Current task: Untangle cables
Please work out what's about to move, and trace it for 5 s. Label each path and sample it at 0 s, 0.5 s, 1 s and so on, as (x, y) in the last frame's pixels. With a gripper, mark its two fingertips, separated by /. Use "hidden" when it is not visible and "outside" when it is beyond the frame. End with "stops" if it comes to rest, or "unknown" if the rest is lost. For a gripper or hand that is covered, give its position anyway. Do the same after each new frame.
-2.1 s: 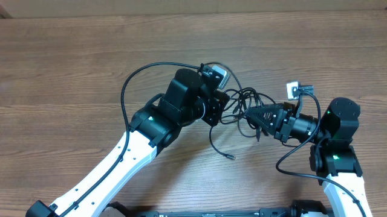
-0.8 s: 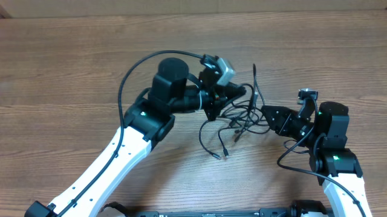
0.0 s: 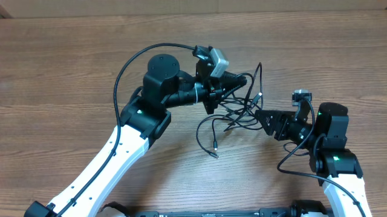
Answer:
black USB cable: (248, 102) (252, 105) (250, 122) (244, 111) (245, 108) (245, 104) (249, 105) (255, 110) (256, 108) (260, 98) (265, 86)
thin black cable: (228, 122) (233, 123) (233, 142) (228, 128) (225, 124) (222, 120) (221, 124) (222, 134) (223, 137) (225, 133) (231, 127)
thin black cable: (238, 119) (241, 121) (239, 146) (236, 132) (234, 128) (231, 124) (231, 127) (233, 133) (234, 134) (239, 130) (243, 129)
robot's left gripper: (246, 80)/(246, 80) (250, 92)/(250, 92) (246, 92)/(246, 92) (237, 77)/(237, 77) (233, 68)/(233, 68) (249, 74)/(249, 74) (263, 85)/(263, 85) (272, 93)/(272, 93) (250, 84)/(252, 86) (233, 97)/(248, 121) (228, 94)/(238, 127)
robot's right gripper: (258, 112)/(269, 113) (272, 116)/(288, 122) (273, 111)/(289, 118) (248, 121)/(259, 114) (242, 138)/(247, 120) (241, 136)/(250, 117) (240, 132)/(250, 116) (239, 128)/(244, 116) (242, 118)/(242, 118) (248, 100)/(248, 100) (255, 95)/(255, 95)

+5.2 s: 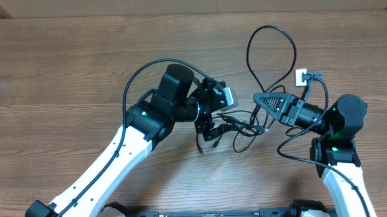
black USB cable: (267, 81) (268, 82) (266, 88) (263, 98) (237, 96) (223, 89) (233, 87) (245, 98) (250, 102) stops
thin black cable: (233, 125) (233, 127) (233, 128) (235, 130) (220, 120) (209, 110) (215, 111) (227, 116) (232, 119) stops
thin black cable: (245, 128) (245, 131) (244, 133) (247, 139) (232, 129) (223, 117) (231, 114) (243, 123) (249, 127) stops
robot's left gripper: (227, 94)/(237, 126) (227, 99)/(234, 128) (232, 112)/(234, 122) (239, 121)/(239, 121) (220, 96)/(220, 97) (202, 71)/(203, 71) (252, 85)/(252, 85) (245, 84)/(245, 84) (232, 89)/(232, 90) (238, 112)/(248, 126) (242, 114)/(255, 127)
robot's right gripper: (255, 97)/(255, 97) (254, 99)/(254, 99) (253, 104)/(253, 104) (253, 102)/(253, 102) (254, 93)/(257, 105) (253, 94)/(255, 102) (254, 93)/(258, 103) (265, 102)/(275, 122) (266, 100)/(277, 120) (274, 86)/(280, 107) (286, 83)/(287, 107)

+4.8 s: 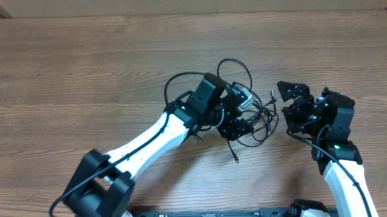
black USB cable: (250, 102) (250, 102) (250, 102) (250, 102) (250, 102) (251, 102) (229, 76) (239, 83) (247, 90) (249, 92) (250, 91)
thin black cable: (232, 119) (232, 119) (232, 119) (232, 119) (232, 119) (233, 119) (212, 107) (217, 110) (221, 113) stops
thin black cable: (249, 127) (249, 127) (249, 127) (249, 127) (250, 127) (251, 127) (236, 105) (241, 113) (244, 120) stops
robot's left gripper: (241, 115)/(252, 129) (247, 115)/(260, 128) (250, 119)/(256, 125) (253, 121)/(261, 128) (256, 124)/(256, 124) (256, 117)/(256, 117) (228, 81)/(228, 81) (243, 90)/(244, 90) (248, 90)/(248, 90) (253, 92)/(253, 92) (254, 91)/(254, 91)
robot's right gripper: (280, 84)/(284, 107) (285, 83)/(286, 107) (283, 85)/(285, 108) (283, 85)/(285, 108) (283, 85)/(285, 109) (275, 92)/(282, 111) (257, 109)/(268, 108) (249, 121)/(258, 107) (249, 119)/(259, 106) (249, 118)/(255, 109) (250, 115)/(253, 111)

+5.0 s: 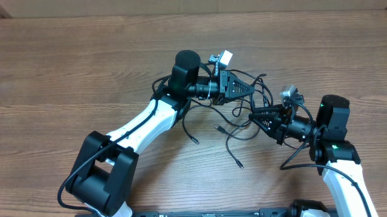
black USB cable: (250, 91) (249, 91) (238, 88) (229, 85) (224, 83) (226, 74) (221, 69) (206, 68) (200, 86) (199, 89) (199, 89)
thin black cable: (223, 114) (223, 114) (218, 113) (215, 113) (214, 113) (209, 112) (203, 111) (200, 111) (188, 114) stops
thin black cable: (244, 123) (244, 123) (239, 120) (236, 118) (234, 118) (229, 113) (222, 113) (218, 114) (208, 118) stops
robot's left gripper: (254, 91)/(254, 91) (253, 91)/(254, 90) (245, 86)/(245, 86) (225, 78)/(225, 77) (204, 71)/(204, 71) (218, 60)/(218, 60) (208, 48)/(208, 48) (196, 41)/(197, 41) (163, 28)/(186, 31) (139, 53)/(176, 58) (165, 66)/(194, 76)
robot's right gripper: (250, 115)/(253, 111) (252, 113)/(252, 113) (252, 113)/(252, 113) (250, 115)/(250, 115) (250, 115)/(250, 115) (247, 115)/(261, 103) (249, 110)/(262, 103) (249, 108)/(262, 104) stops

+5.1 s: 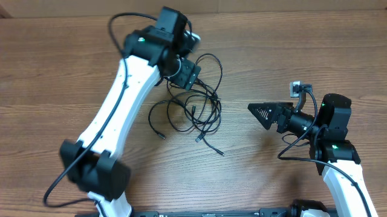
black USB cable: (199, 89) (199, 89) (199, 88) (200, 81) (215, 62) (230, 43) (267, 47) (290, 55) (273, 77) (247, 82) (283, 69)
thin black cable: (186, 113) (186, 113) (185, 113) (184, 112) (183, 109) (182, 107) (193, 117) (199, 133) (200, 141) (200, 141) (203, 139)
thin black cable: (206, 118) (206, 118) (205, 117) (203, 114) (197, 107) (192, 101) (205, 127) (217, 149) (218, 156) stops
robot's left gripper: (172, 70)/(192, 81) (177, 85)/(188, 101) (183, 99)/(183, 99) (189, 63)/(189, 63) (196, 38)/(196, 38) (217, 6)/(217, 6) (259, 18)/(259, 18) (278, 29)/(278, 29) (273, 26)/(273, 27) (200, 12)/(234, 33) (193, 28)/(226, 47)
robot's right gripper: (250, 106)/(263, 105) (250, 106)/(263, 105) (250, 106)/(263, 105) (250, 107)/(261, 106) (250, 106)/(260, 108) (253, 88)/(267, 76) (235, 94)/(248, 70) (238, 87)/(244, 75) (242, 80)/(242, 80) (272, 60)/(272, 60) (331, 33)/(331, 33)

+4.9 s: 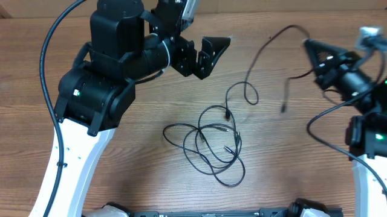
black USB cable: (268, 71) (342, 60) (377, 93) (382, 118) (385, 134) stops
robot's left gripper: (194, 23)/(227, 42) (193, 40)/(224, 58) (191, 48)/(221, 68) (191, 47)/(221, 68) (189, 46)/(220, 67) (189, 46)/(219, 67) (168, 47)/(204, 60) (142, 53)/(177, 55) (121, 54)/(155, 51) (121, 57)/(152, 54) (119, 58)/(151, 59)
robot's right gripper: (314, 40)/(314, 40) outside outside outside outside outside outside (343, 71)/(353, 91) (269, 81)/(286, 94) (233, 96)/(252, 101) (215, 104)/(239, 102)

